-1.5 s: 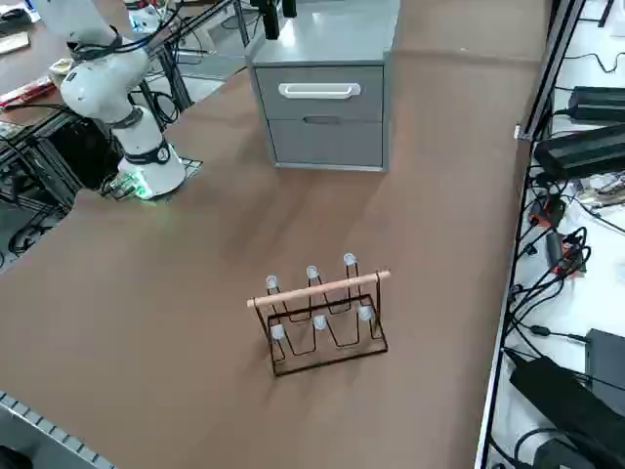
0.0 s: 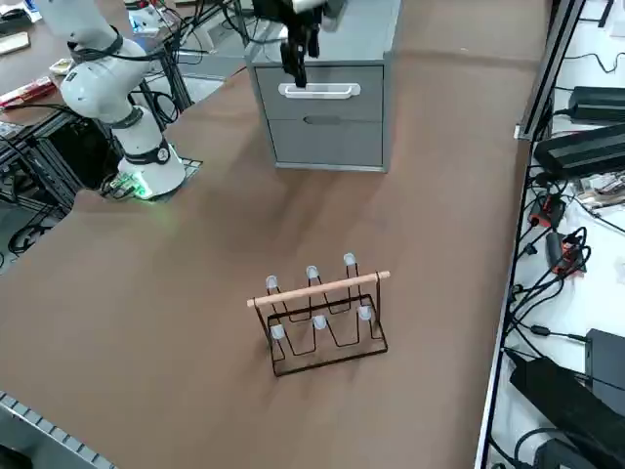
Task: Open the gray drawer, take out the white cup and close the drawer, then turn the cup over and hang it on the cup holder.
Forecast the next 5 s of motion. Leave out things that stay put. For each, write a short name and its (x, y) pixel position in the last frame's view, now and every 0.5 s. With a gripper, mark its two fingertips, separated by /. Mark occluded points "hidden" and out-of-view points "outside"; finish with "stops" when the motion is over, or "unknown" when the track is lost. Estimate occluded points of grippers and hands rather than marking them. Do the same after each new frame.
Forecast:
gray drawer with white handle: (319, 93) (319, 93) (319, 93) (319, 94) (317, 98) (315, 101) (310, 110) (305, 119) (303, 124) stops
gripper: (301, 86)/(314, 55) (314, 111)/(326, 82) (320, 115)/(331, 87) (320, 118)/(331, 89) (317, 122)/(327, 93) (309, 140)/(318, 109) (291, 169)/(297, 136) (282, 187)/(285, 153) (281, 184)/(281, 149) (291, 130)/(292, 96) (321, 85)/(325, 56)

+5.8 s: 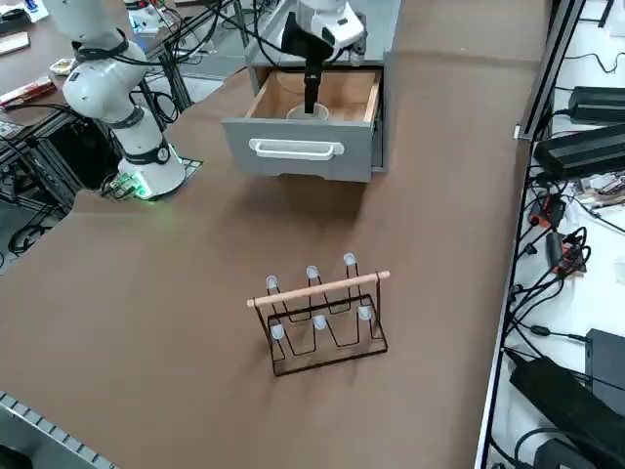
white cup with black handle: (308, 121) (309, 115) (311, 108) (293, 102) (256, 98) (238, 124) (239, 180) (240, 236) (243, 268) (248, 277) (248, 277)
gripper: (309, 112)/(311, 86) (305, 120)/(307, 103) (310, 110)/(311, 108) (310, 63)/(311, 61) (256, 46)/(256, 44) (227, 124)/(227, 122) (218, 202)/(217, 200) (220, 242)/(218, 241) (232, 260)/(231, 260) (236, 267)/(233, 266) (246, 268)/(225, 259)

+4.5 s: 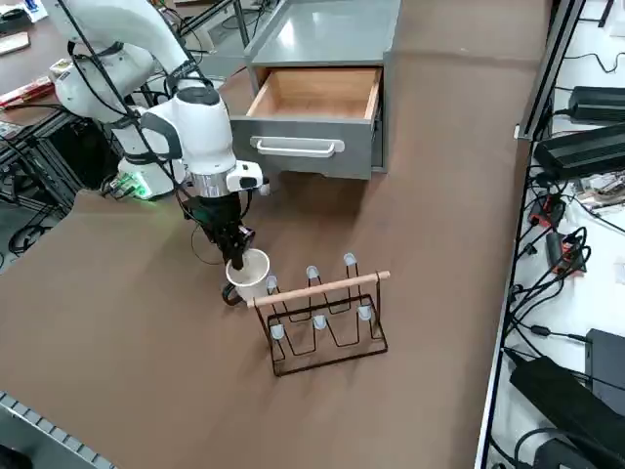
gray drawer with white handle: (303, 122) (303, 122) (303, 122) (305, 120) (307, 116) (312, 108) (316, 101) (317, 98) (318, 95) stops
gripper: (236, 267)/(233, 266) (246, 268)/(225, 259) (251, 222)/(228, 207) (273, 174)/(264, 164) (296, 159)/(293, 154) (308, 145)/(306, 141) (320, 128)/(318, 124) (325, 115)/(324, 111) (327, 112)/(327, 107) (340, 87)/(339, 80) (332, 85)/(331, 69)

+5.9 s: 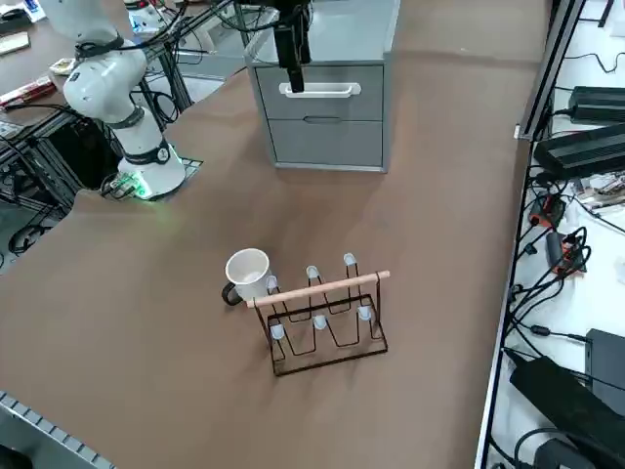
gripper: (297, 92)/(304, 63) (281, 100)/(290, 71) (230, 151)/(234, 116) (213, 207)/(203, 170) (215, 275)/(195, 240) (216, 310)/(193, 282) (237, 311)/(213, 285) (247, 307)/(222, 284) (251, 300)/(225, 279) (247, 293)/(231, 280) (244, 277)/(238, 272)

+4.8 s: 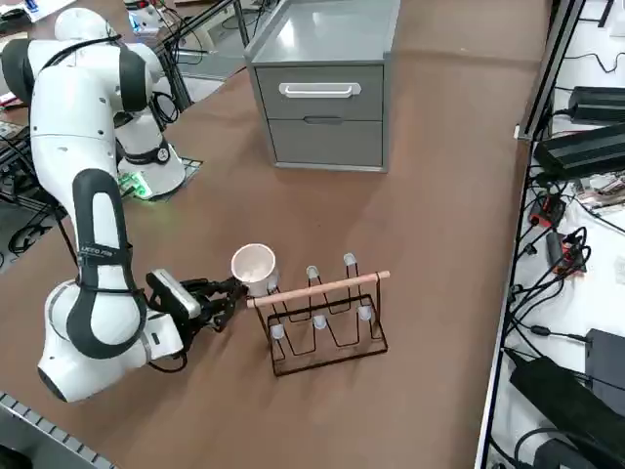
white cup with black handle: (254, 272) (228, 263) (202, 255) (177, 247) (201, 233) (224, 216) (246, 197) (253, 201) (255, 213) (257, 225) (272, 232)
gripper: (244, 287)/(237, 281) (238, 272)/(232, 267) (185, 265)/(179, 259) (158, 254)/(152, 247) (189, 231)/(182, 223) (224, 187)/(218, 180) (262, 159)/(255, 155) (256, 181)/(248, 180) (261, 190)/(250, 190) (266, 197)/(255, 197) (277, 209)/(266, 210)

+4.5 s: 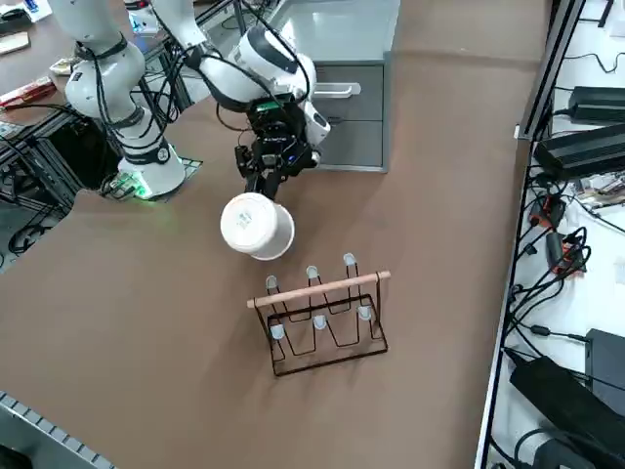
white cup with black handle: (257, 225) (272, 232) (287, 239) (298, 245) (304, 249) (308, 258) (311, 270) (313, 283) stops
gripper: (266, 197)/(255, 197) (277, 209)/(266, 210) (296, 215)/(285, 215) (304, 221)/(294, 221) (309, 224)/(299, 225) (313, 227)/(303, 228) (316, 235)/(305, 236) (339, 218)/(294, 225) (307, 182)/(269, 186) (245, 145)/(237, 135) (235, 100)/(248, 76)

